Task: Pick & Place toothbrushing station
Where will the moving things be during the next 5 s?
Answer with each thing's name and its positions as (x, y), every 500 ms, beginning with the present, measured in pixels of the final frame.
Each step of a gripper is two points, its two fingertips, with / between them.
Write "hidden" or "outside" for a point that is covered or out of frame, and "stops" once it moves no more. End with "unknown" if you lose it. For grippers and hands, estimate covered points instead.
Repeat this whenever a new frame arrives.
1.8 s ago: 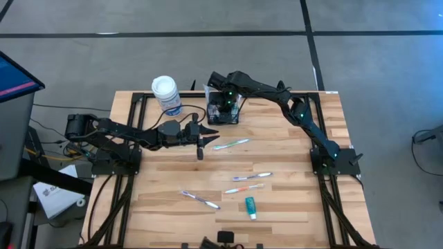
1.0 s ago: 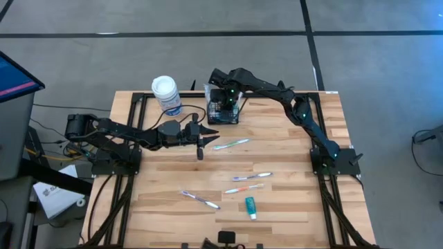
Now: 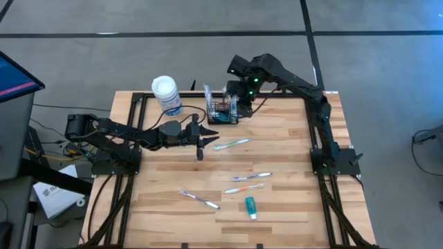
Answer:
orange and white toothbrush: (244, 188) (244, 188) (244, 188) (244, 188) (244, 188) (244, 188) (244, 188) (244, 188) (244, 188) (246, 185) (247, 179)
robot's left gripper: (219, 134)/(219, 137) (219, 134)/(219, 138) (219, 135)/(219, 139) (220, 143)/(220, 147) (219, 151)/(219, 154) stops
robot's right gripper: (238, 112)/(238, 108) (250, 129)/(250, 125) (261, 148)/(261, 145) (265, 167)/(265, 163) (261, 180)/(262, 176) (261, 184)/(261, 180) (259, 188)/(259, 184) (256, 190)/(256, 186) (254, 190)/(254, 186) (254, 189)/(254, 188) (256, 180)/(256, 180)

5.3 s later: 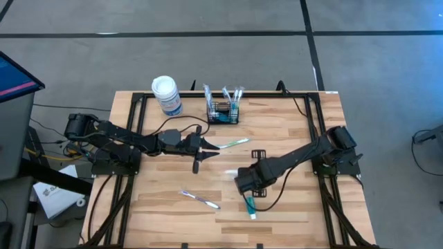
orange and white toothbrush: (246, 172) (243, 162) (240, 158) (235, 160) (234, 160) (230, 160) (226, 157) (224, 158) (224, 158) (224, 153) (213, 145)
robot's left gripper: (220, 150)/(219, 153) (219, 150)/(219, 153) (216, 147)/(216, 149) (215, 156)/(215, 158) (214, 162)/(214, 164) (213, 164)/(213, 166) (212, 167)/(212, 169) (211, 170)/(211, 170) (212, 168)/(212, 168) (215, 163)/(215, 163) (212, 152)/(212, 152)
robot's right gripper: (255, 172)/(255, 172) (253, 159)/(253, 159) (251, 155)/(251, 155) (245, 157)/(245, 157) (243, 157)/(243, 157) (237, 158)/(237, 158) (231, 155)/(231, 155) (229, 155)/(229, 155) (230, 159)/(229, 156) (230, 168)/(230, 159) (225, 168)/(225, 161)

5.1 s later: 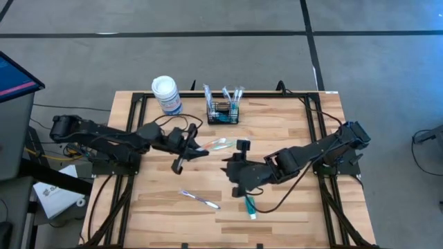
orange and white toothbrush: (210, 144) (206, 147) (204, 147) (204, 147) (204, 148) (209, 143) (220, 129) (229, 116) (234, 105) (236, 100) (236, 99)
robot's left gripper: (209, 152)/(209, 153) (205, 154)/(205, 155) (204, 154)/(204, 154) (204, 154)/(204, 154) (205, 153)/(204, 154) (207, 144)/(206, 150) stops
robot's right gripper: (221, 166)/(222, 160) (212, 154)/(213, 146) (209, 151)/(210, 143) (207, 150)/(208, 144) (207, 147)/(207, 147) (211, 142)/(211, 142) (220, 126)/(220, 126) (231, 116)/(231, 116) (236, 102)/(236, 102) (240, 97)/(240, 97) (241, 95)/(241, 95)

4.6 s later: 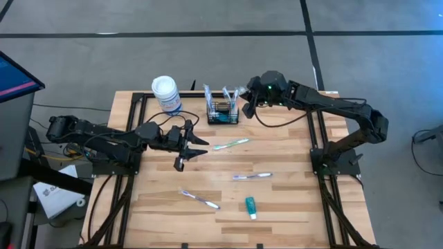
robot's right gripper: (240, 95)/(240, 95) (240, 95)/(240, 95) (240, 95)/(240, 95) (241, 96)/(241, 96) (242, 98)/(242, 97) (239, 100)/(239, 100) (237, 105)/(237, 105) (235, 108)/(236, 106) (234, 108)/(237, 104) (234, 107)/(237, 102) (232, 98)/(235, 93)

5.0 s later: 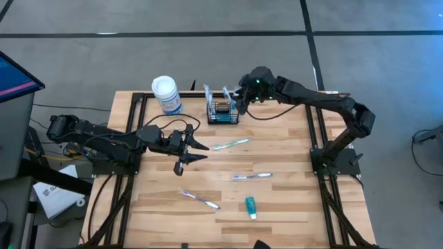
robot's right gripper: (232, 98)/(235, 93) (236, 112)/(239, 107) (241, 136)/(242, 130) (243, 158)/(243, 152) (245, 169)/(245, 163) (245, 177)/(245, 171) (245, 178)/(244, 173) (245, 179)/(244, 174) (244, 179)/(244, 175) (243, 178)/(243, 177) (246, 175)/(246, 175)

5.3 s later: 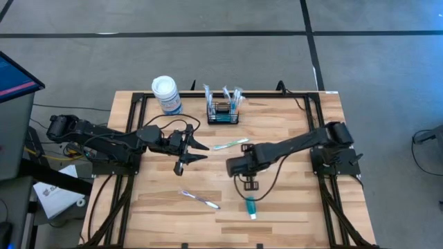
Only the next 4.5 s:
purple and white toothbrush: (249, 169) hidden (232, 156) (227, 153) (226, 151) (226, 151) (225, 151) (224, 151) (220, 139) (214, 124)
robot's left gripper: (209, 150)/(208, 157) (209, 150)/(208, 157) (209, 150)/(208, 157) (210, 145)/(209, 152) (215, 142)/(214, 152) (223, 141)/(223, 152) (225, 144)/(225, 154) (225, 149)/(225, 150) (223, 145)/(223, 145) (215, 122)/(215, 122)
robot's right gripper: (244, 169)/(244, 169) (239, 157)/(239, 157) (231, 155)/(231, 155) (227, 152)/(227, 152) (225, 149)/(225, 149) (225, 149)/(225, 149) (225, 149)/(225, 149) (225, 150)/(225, 150) (232, 143)/(233, 139) (234, 143)/(235, 138)

